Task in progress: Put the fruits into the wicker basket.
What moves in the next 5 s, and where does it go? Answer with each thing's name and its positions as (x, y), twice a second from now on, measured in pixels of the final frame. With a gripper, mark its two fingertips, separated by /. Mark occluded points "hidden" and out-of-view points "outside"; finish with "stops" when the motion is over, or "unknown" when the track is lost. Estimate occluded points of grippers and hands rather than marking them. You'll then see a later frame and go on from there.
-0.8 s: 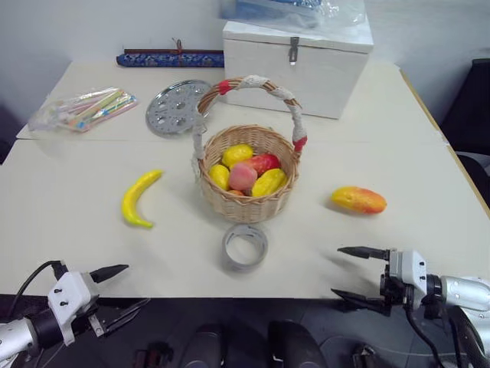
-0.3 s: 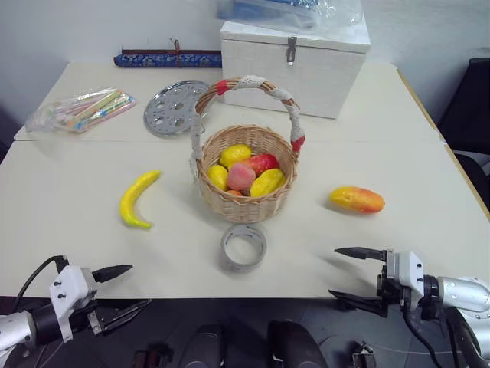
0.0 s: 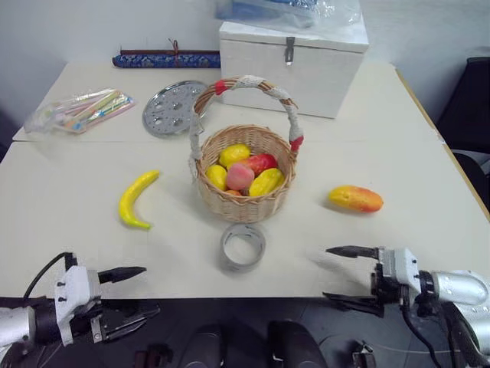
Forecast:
roll of clear tape: (243, 248) (243, 248) (256, 252) (324, 236) (393, 219) (449, 208) (449, 208) (449, 208) (449, 208) (455, 211) (453, 210)
yellow banana: (133, 199) (133, 199) (133, 199) (131, 199) (129, 200) (127, 200) (127, 200) (127, 200) (136, 201) (163, 178) (230, 130)
left gripper: (147, 269)/(160, 309) (173, 265)/(182, 313) (185, 255)/(193, 301) (187, 241)/(200, 283) (189, 227)/(207, 264) (171, 216)/(193, 247) (150, 214)/(162, 235) (129, 212)/(131, 223) (129, 213)/(127, 219) (143, 183)/(145, 194) (208, 136)/(217, 144)
right gripper: (325, 250)/(322, 294) (250, 237)/(263, 281) (254, 269)/(257, 281) (323, 230)/(315, 249) (391, 191)/(373, 217) (403, 163)/(381, 196) (352, 176)/(335, 216) (302, 189)/(288, 235) (281, 192)/(267, 240) (291, 188)/(273, 232) (310, 179)/(285, 215)

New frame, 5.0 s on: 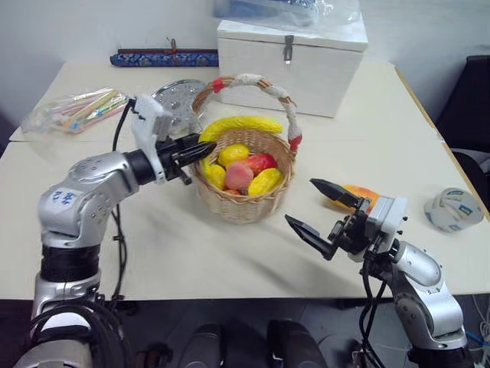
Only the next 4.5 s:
yellow banana: (230, 130) (232, 154) (232, 154) (232, 154) (232, 154) (232, 154) (240, 152) (252, 150) (265, 147) (296, 130)
yellow-orange mango: (356, 199) (356, 199) (349, 194) (341, 190) (308, 178) (235, 154) (233, 179) (240, 171) (247, 164) (272, 141)
wicker basket with handle: (244, 165) (244, 165) (243, 164) (241, 164) (240, 163) (245, 163) (245, 163) (256, 161) (268, 159) (297, 141)
left gripper: (208, 136)/(217, 144) (198, 159)/(210, 177) (191, 180)/(200, 208) (184, 202)/(190, 239) (172, 209)/(180, 248) (158, 198)/(173, 228) (164, 204)/(178, 237) (171, 200)/(186, 233) (179, 196)/(194, 230) (184, 194)/(199, 228)
right gripper: (310, 179)/(285, 215) (380, 176)/(354, 209) (369, 179)/(352, 207) (359, 182)/(350, 204) (326, 178)/(322, 198) (253, 162)/(247, 181) (299, 179)/(300, 212) (303, 162)/(303, 185) (308, 146)/(306, 157) (335, 130)/(332, 136)

